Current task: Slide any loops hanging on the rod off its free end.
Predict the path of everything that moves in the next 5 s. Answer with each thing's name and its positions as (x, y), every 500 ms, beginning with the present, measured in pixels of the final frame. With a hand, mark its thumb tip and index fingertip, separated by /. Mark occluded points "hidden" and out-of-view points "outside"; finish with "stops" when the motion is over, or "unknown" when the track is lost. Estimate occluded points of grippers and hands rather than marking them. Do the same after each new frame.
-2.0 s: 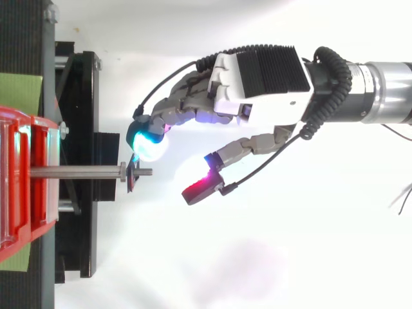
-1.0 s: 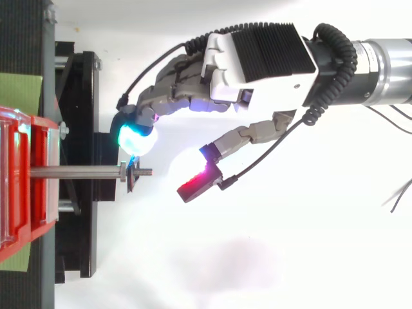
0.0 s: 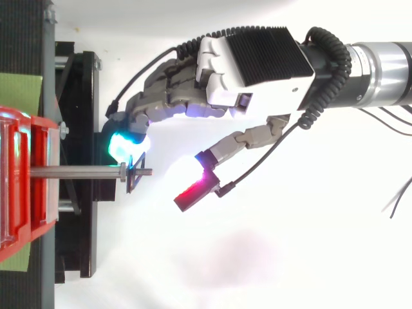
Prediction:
small black rectangular loop: (129, 179) (129, 179) (129, 179) (129, 179) (129, 179) (129, 179) (129, 179) (125, 178) (128, 178) (145, 172) (180, 162)
large black rectangular loop: (137, 171) (136, 171) (136, 171) (136, 171) (136, 171) (137, 172) (139, 174) (138, 174) (144, 173) (162, 167) (196, 157)
thin black loop: (132, 178) (132, 178) (132, 178) (132, 178) (132, 178) (132, 179) (133, 180) (131, 180) (136, 180) (155, 174) (189, 165)
five-fingered robot hand: (171, 196)/(122, 162) (165, 191)/(119, 160) (163, 211)/(115, 183) (162, 201)/(110, 174) (156, 198)/(103, 169) (154, 199)/(111, 173) (151, 196)/(130, 176) (151, 196)/(132, 176) (159, 195)/(139, 177) (180, 189)/(157, 169) (212, 177)/(190, 158)

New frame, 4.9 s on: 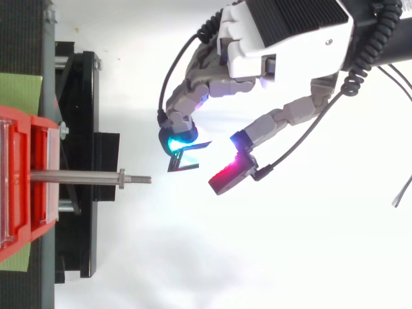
small black rectangular loop: (173, 161) (209, 164) (205, 158) (202, 152) (199, 146) (214, 149) (214, 145) (215, 143) (220, 144) (219, 143) (218, 140)
large black rectangular loop: (189, 157) (221, 156) (220, 153) (218, 150) (216, 147) (229, 151) (231, 149) (231, 145) (232, 145) (234, 145) (232, 142)
thin black loop: (182, 164) (216, 166) (214, 163) (212, 160) (210, 157) (220, 161) (224, 158) (224, 156) stops
five-fingered robot hand: (207, 178)/(184, 159) (234, 173)/(216, 155) (233, 172)/(215, 156) (231, 170)/(215, 156) (229, 169)/(215, 156) (239, 174)/(217, 159) (243, 174)/(223, 157) (235, 158)/(223, 156) (238, 163)/(223, 155) (241, 167)/(224, 155) (231, 149)/(225, 153)

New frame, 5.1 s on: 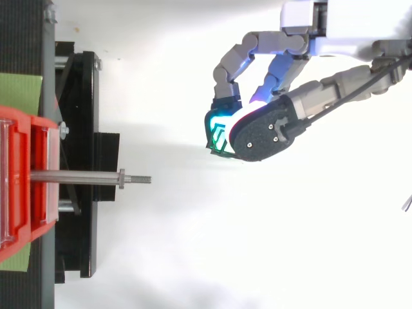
small black rectangular loop: (218, 140) (223, 145) (227, 149) (224, 180) stops
large black rectangular loop: (232, 141) (228, 136) (230, 137) (229, 137) (229, 137) (229, 137) (229, 138) (240, 144) (246, 147) stops
thin black loop: (225, 154) (227, 154) (230, 157) (230, 158) (230, 159) (231, 159) (232, 159) (243, 164) (249, 164) stops
five-fingered robot hand: (229, 145)/(225, 153) (236, 158)/(228, 151) (244, 165)/(229, 151) (242, 163)/(229, 151) (240, 162)/(229, 151) (237, 158)/(229, 151) (232, 153)/(229, 151) (241, 154)/(239, 156) (247, 160)/(245, 158) stops

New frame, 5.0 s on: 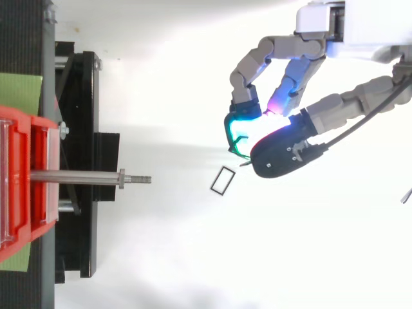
large black rectangular loop: (247, 147) (256, 151) (259, 155) (264, 160) (266, 165) (265, 173) (254, 180) (253, 171) (258, 164) (256, 164) (250, 163)
thin black loop: (248, 163) (257, 166) (259, 168) (263, 172) (265, 177) (262, 185) (250, 190) (248, 179) (251, 170) (249, 170) (243, 170)
five-fingered robot hand: (249, 161)/(246, 156) (264, 171)/(257, 158) (270, 178)/(261, 161) (277, 185)/(266, 164) (280, 190)/(268, 167) (277, 197)/(265, 176) (267, 204)/(252, 182) (264, 194)/(250, 171) (267, 186)/(255, 162) (264, 186)/(252, 162) (259, 187)/(246, 161)

